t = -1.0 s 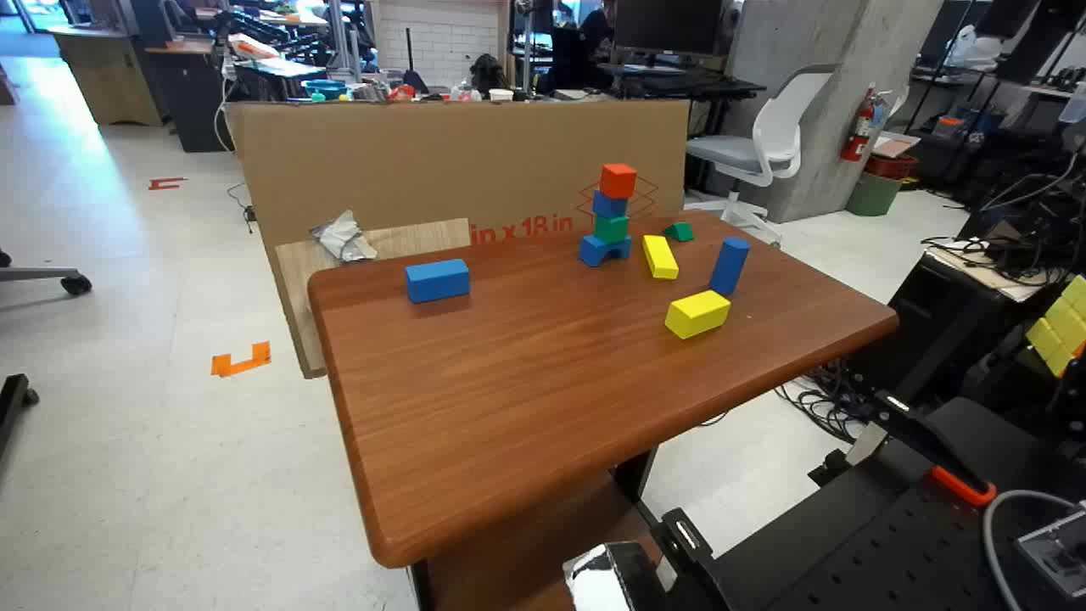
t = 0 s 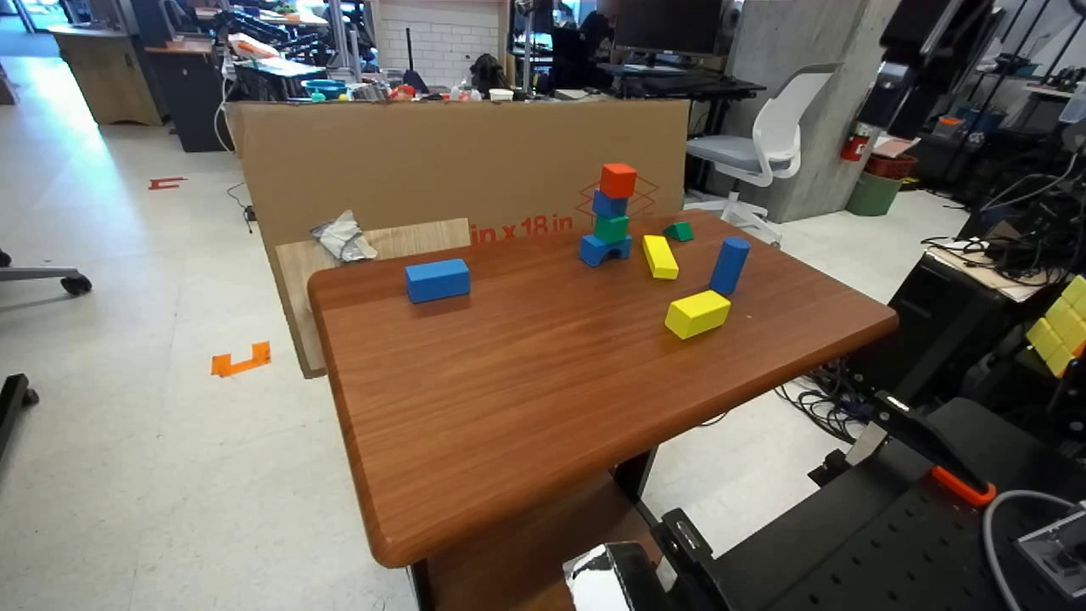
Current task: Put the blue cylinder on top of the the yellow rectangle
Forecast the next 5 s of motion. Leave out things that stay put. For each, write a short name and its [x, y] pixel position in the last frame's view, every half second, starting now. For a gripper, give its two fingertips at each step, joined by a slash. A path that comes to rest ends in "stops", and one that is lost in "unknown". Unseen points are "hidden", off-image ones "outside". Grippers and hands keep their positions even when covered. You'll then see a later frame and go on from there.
blue cylinder: [728, 266] [728, 266] [728, 266] [728, 266] [728, 266] [728, 266] [728, 266] [724, 251] [722, 232] [724, 208] [723, 218]
black robot gripper: [867, 132]/[899, 134] [818, 185]/[848, 182] [791, 216]/[823, 200] [759, 236]/[799, 219] [742, 243]/[786, 222] [727, 260]/[774, 240] [714, 261]/[753, 244] [712, 251]/[743, 235] [711, 233]/[738, 220] [710, 206]/[742, 196] [708, 216]/[741, 206]

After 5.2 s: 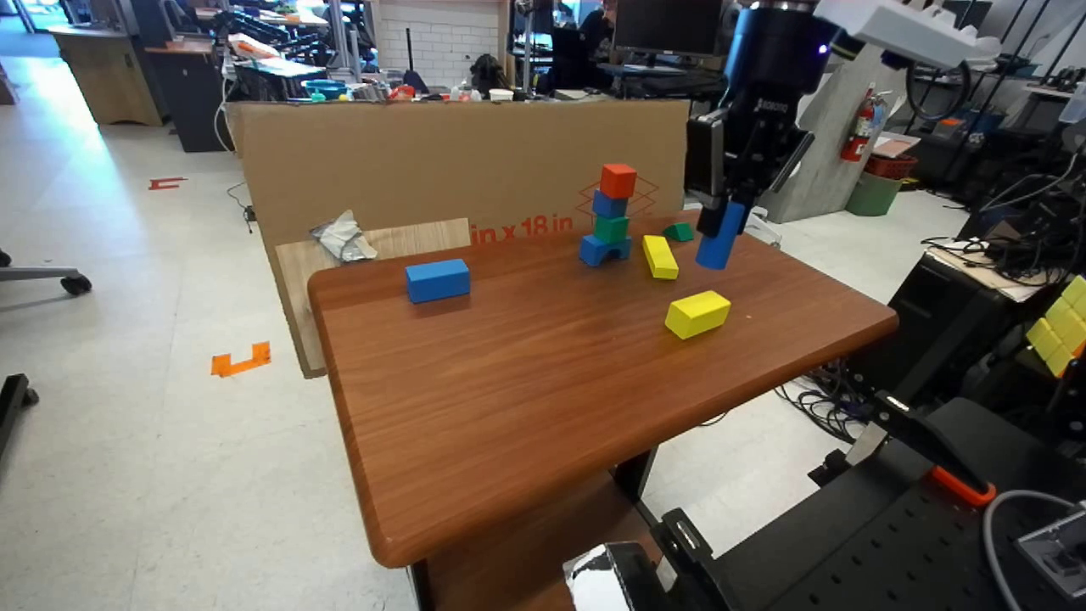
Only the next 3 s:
blue cylinder: [721, 234] [720, 250] [726, 261] [724, 267] [722, 270] stops
black robot gripper: [708, 233]/[740, 222] [706, 249]/[739, 238] [713, 261]/[745, 249] [712, 268]/[743, 255] [710, 272]/[741, 258] [707, 273]/[740, 259] [697, 275]/[745, 256]

